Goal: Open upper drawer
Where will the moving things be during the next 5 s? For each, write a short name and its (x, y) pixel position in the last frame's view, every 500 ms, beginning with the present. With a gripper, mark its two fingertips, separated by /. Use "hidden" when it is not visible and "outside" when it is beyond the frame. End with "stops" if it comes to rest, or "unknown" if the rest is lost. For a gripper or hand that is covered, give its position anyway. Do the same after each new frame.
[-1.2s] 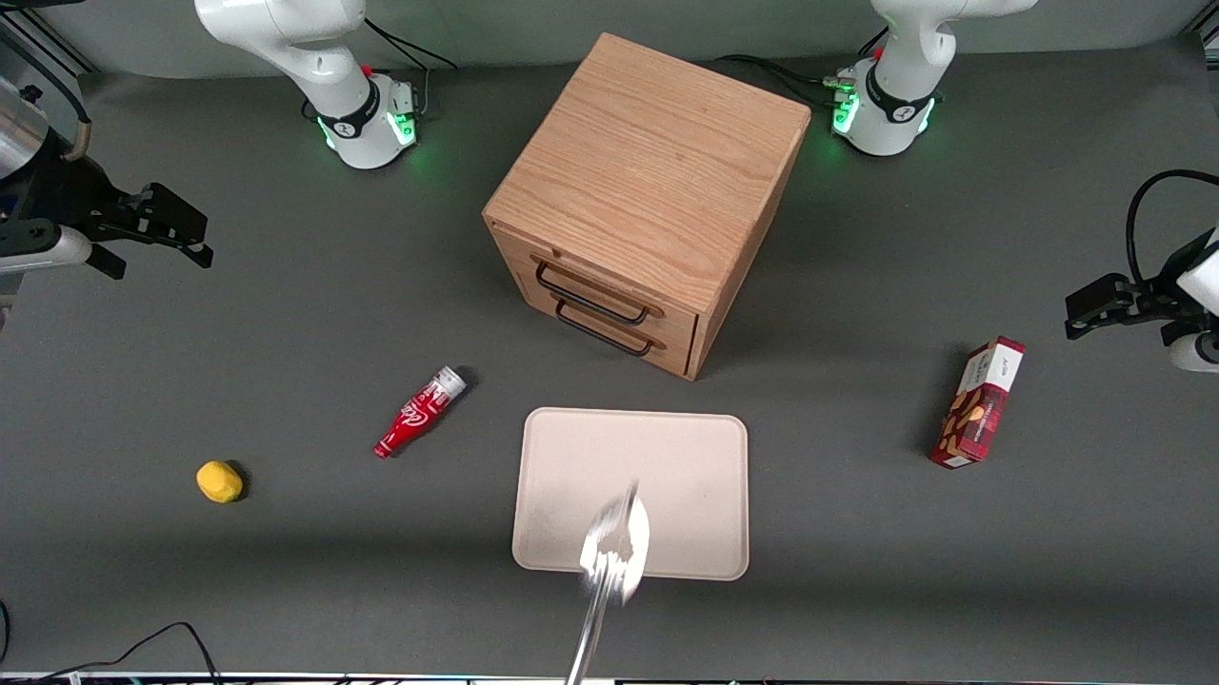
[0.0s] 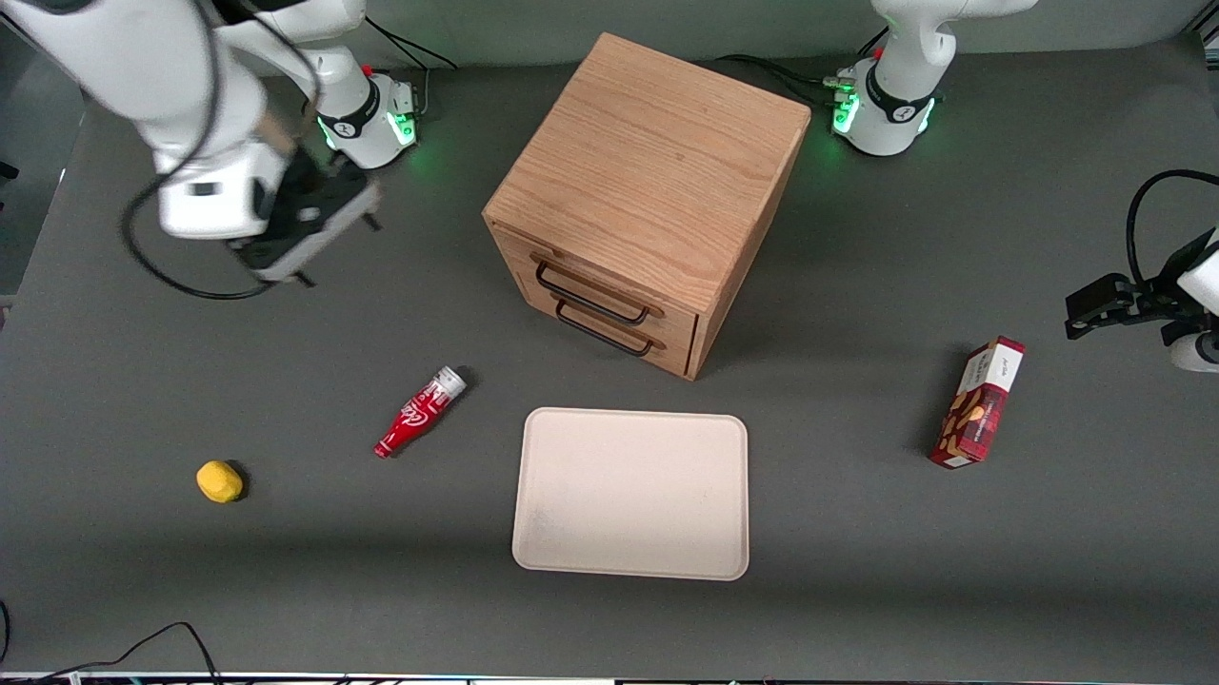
wooden upper drawer with black handle: (632, 232) (632, 232) (632, 232) (632, 232) (632, 232) (632, 232) (614, 264) (587, 310) (568, 342) stops
gripper: (310, 280)/(371, 229) (444, 317)/(487, 260) (528, 350)/(562, 294) (556, 351)/(587, 294) (562, 343)/(591, 288) (562, 350)/(591, 296) (539, 383)/(569, 329) (503, 434)/(538, 379) (474, 469)/(513, 413) (392, 396)/(447, 339) (187, 274)/(269, 241)

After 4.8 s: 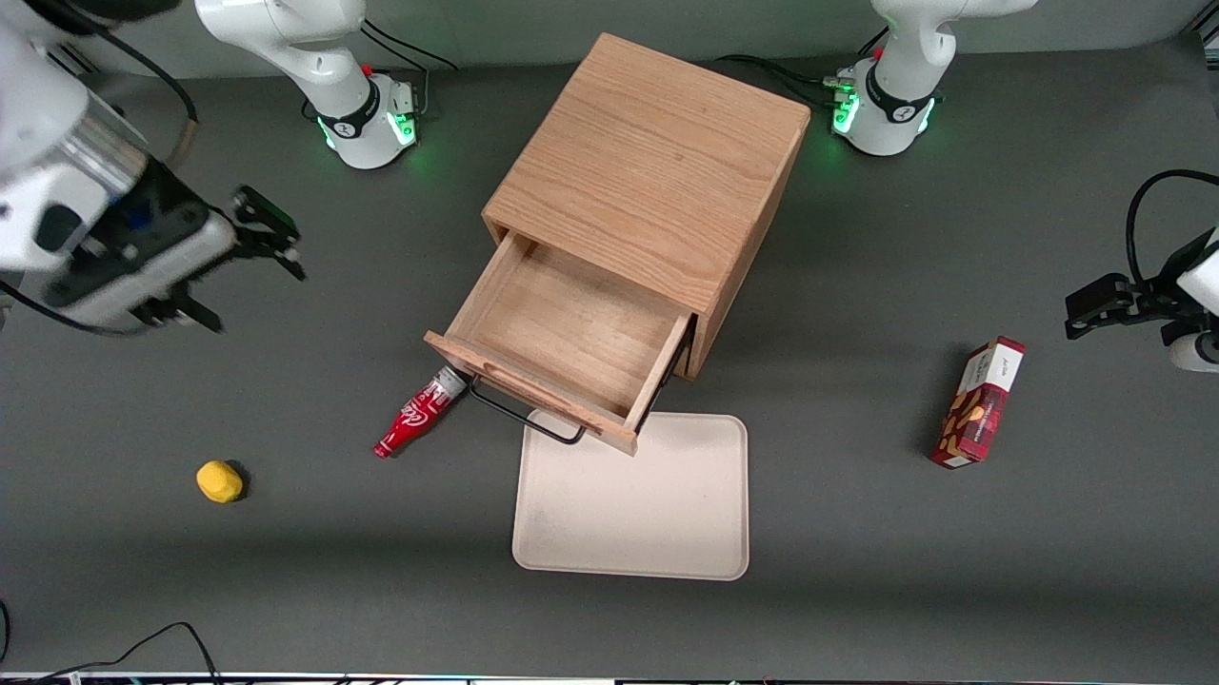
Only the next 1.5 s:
gripper: (234, 330)/(309, 281) (79, 254)/(166, 241) (32, 300)/(119, 293) (40, 297)/(125, 291)

